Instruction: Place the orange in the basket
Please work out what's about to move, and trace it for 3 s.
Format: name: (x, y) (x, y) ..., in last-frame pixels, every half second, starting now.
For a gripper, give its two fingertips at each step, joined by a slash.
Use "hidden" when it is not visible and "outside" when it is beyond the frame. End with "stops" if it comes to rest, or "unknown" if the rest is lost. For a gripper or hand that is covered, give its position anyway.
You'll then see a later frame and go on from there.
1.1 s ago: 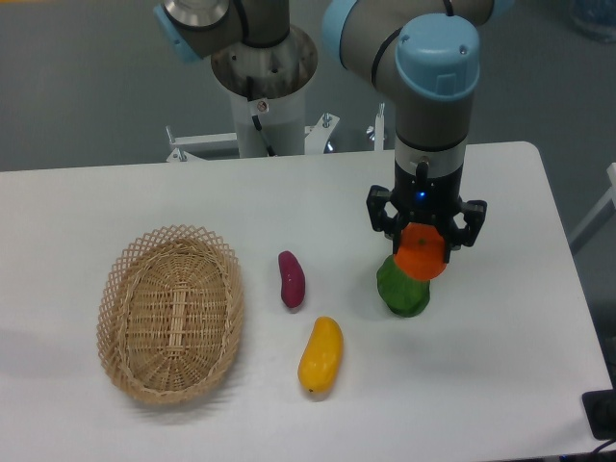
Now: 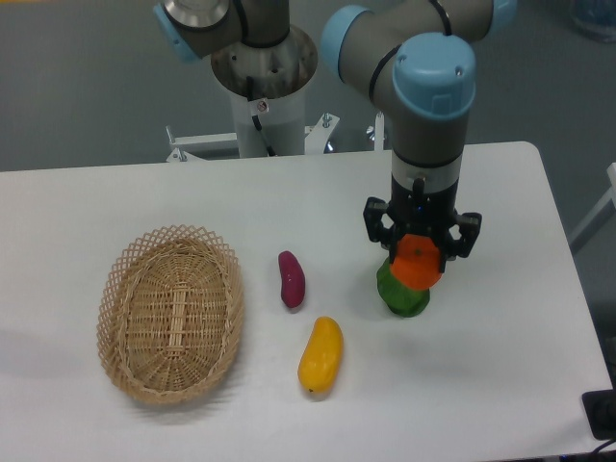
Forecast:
orange: (418, 262) (393, 304) (303, 330) (216, 329) (181, 317) (173, 313) (172, 314)
gripper: (439, 267)/(396, 259) (414, 306)/(372, 300) (335, 343)/(293, 341) (224, 329)/(187, 323) (191, 318)/(155, 308) (190, 319)/(153, 308) (194, 321)/(145, 307)

